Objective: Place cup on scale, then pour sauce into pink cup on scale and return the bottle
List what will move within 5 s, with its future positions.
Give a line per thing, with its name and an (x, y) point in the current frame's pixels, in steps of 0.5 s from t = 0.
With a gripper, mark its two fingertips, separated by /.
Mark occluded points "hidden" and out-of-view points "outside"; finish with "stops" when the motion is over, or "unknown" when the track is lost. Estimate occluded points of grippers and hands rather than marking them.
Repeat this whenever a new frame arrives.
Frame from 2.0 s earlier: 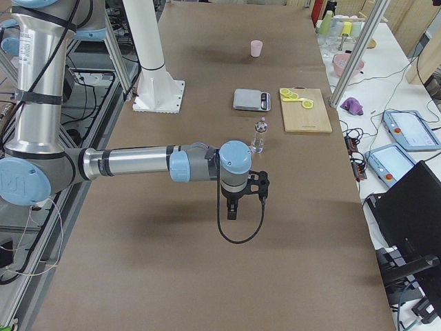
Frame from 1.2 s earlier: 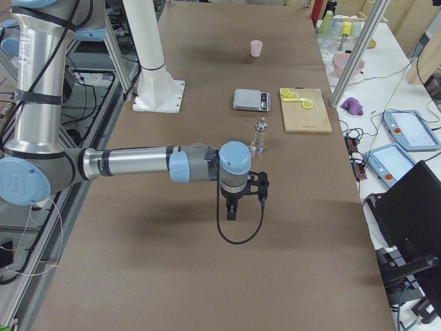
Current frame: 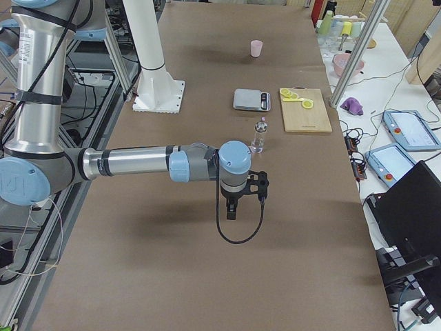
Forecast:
robot's left gripper: outside outside outside outside outside outside (260, 19)/(263, 24) (256, 32)/(259, 39) (255, 39)/(257, 46) (255, 42)/(256, 46) (255, 44)/(256, 45)
robot's right gripper: (232, 191)/(231, 214) (232, 191)/(231, 214) (232, 190)/(232, 214) (232, 190)/(232, 214) (233, 186)/(233, 210) (235, 182)/(235, 205) (236, 181)/(236, 204) (239, 174)/(239, 197) (240, 171)/(240, 195) (242, 170)/(241, 194) (243, 169)/(243, 193)

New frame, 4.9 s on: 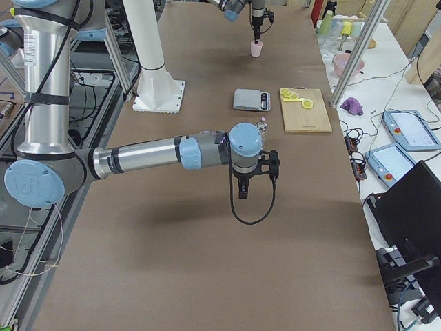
pink cup: (256, 48) (255, 46) (256, 50) (258, 54) (260, 58) (258, 71) (256, 85) (253, 86) (250, 87) (248, 89) (247, 89)
robot's left gripper: (255, 43)/(256, 46) (254, 43)/(254, 43) (257, 38)/(257, 38) (262, 40)/(262, 40) (256, 56)/(256, 57) (256, 74)/(256, 75) (253, 83)/(253, 84) (249, 81)/(249, 81) (246, 82)/(246, 83) (245, 84)/(245, 84) (243, 85)/(244, 85)

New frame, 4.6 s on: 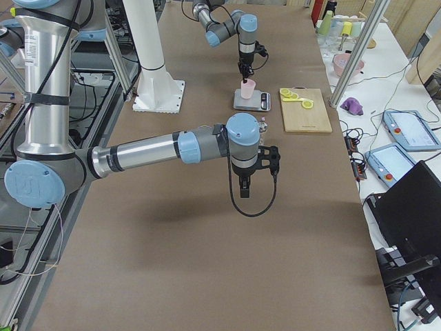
robot's left gripper: (244, 84)/(245, 84) (243, 85)/(244, 85) (241, 81)/(246, 86) (242, 70)/(250, 77) (244, 52)/(249, 60) (244, 48)/(249, 56) (245, 46)/(250, 54) stops
robot's right gripper: (245, 170)/(245, 193) (245, 170)/(245, 193) (245, 170)/(245, 193) (245, 166)/(246, 189) (241, 136)/(241, 156) (236, 117)/(235, 134) (238, 119)/(237, 134) (240, 122)/(240, 137) (245, 124)/(246, 139) (247, 130)/(250, 144) (250, 131)/(253, 145)

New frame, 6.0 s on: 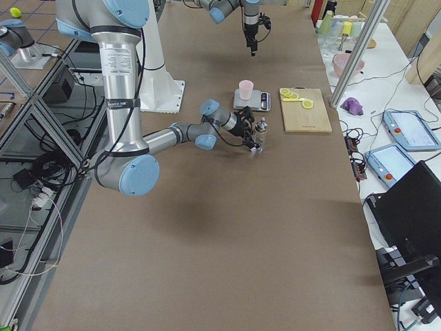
clear glass sauce bottle: (259, 137) (260, 137) (260, 137) (260, 137) (264, 130) (269, 121) (272, 110) (270, 103) (265, 101) (261, 99) (256, 97)
robot's left gripper: (248, 49)/(252, 57) (249, 49)/(253, 58) (249, 49)/(254, 57) (250, 49)/(254, 57) (250, 49)/(254, 57) (255, 42)/(260, 50) (263, 32)/(267, 39) (265, 29)/(269, 37) (266, 26)/(269, 33) (265, 21)/(267, 28) (262, 17)/(264, 24)
robot's right gripper: (254, 135)/(258, 147) (259, 134)/(263, 146) (261, 134)/(265, 146) (263, 135)/(265, 144) (266, 131)/(269, 140) (272, 119)/(275, 128) (274, 104)/(277, 111) (268, 98)/(272, 103) (266, 102)/(271, 102) (260, 103)/(264, 99) (256, 101)/(259, 94)

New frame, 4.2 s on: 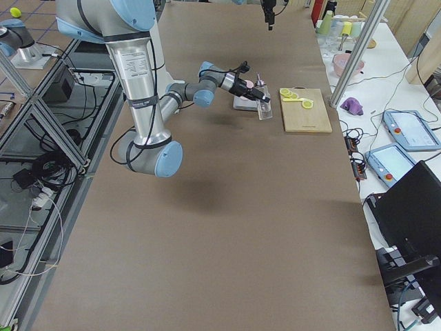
clear glass sauce bottle: (263, 100) (259, 98) (254, 96) (256, 95) (258, 96) (258, 96) (258, 95) (258, 94) stops
robot's left gripper: (266, 23)/(269, 31) (264, 18)/(266, 26) (261, 16)/(263, 24) (258, 14)/(261, 22) stops
robot's right gripper: (263, 103)/(268, 101) (258, 103)/(261, 98) (256, 99)/(259, 92) (258, 97)/(260, 89) (260, 99)/(261, 90) (260, 99)/(262, 90) (261, 98)/(262, 89) (262, 98)/(262, 88) (262, 97)/(262, 87) stops

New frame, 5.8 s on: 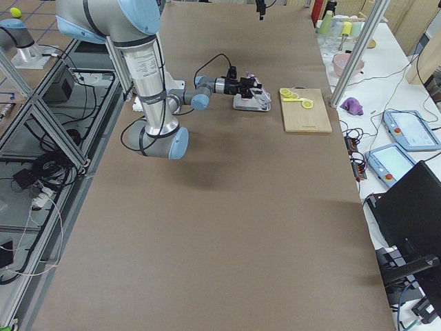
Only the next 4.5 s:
clear glass sauce bottle: (259, 92) (264, 89) (270, 97) (276, 111) (282, 125) (282, 141) (279, 158) (276, 164) (275, 167) (274, 170)
robot's right gripper: (262, 95)/(262, 88) (266, 93)/(267, 89) (271, 91)/(274, 92) (278, 103)/(281, 108) (287, 124)/(288, 132) (288, 144)/(287, 154) (284, 156)/(282, 167) (281, 163)/(279, 173) (280, 168)/(277, 178) (278, 168)/(276, 178)

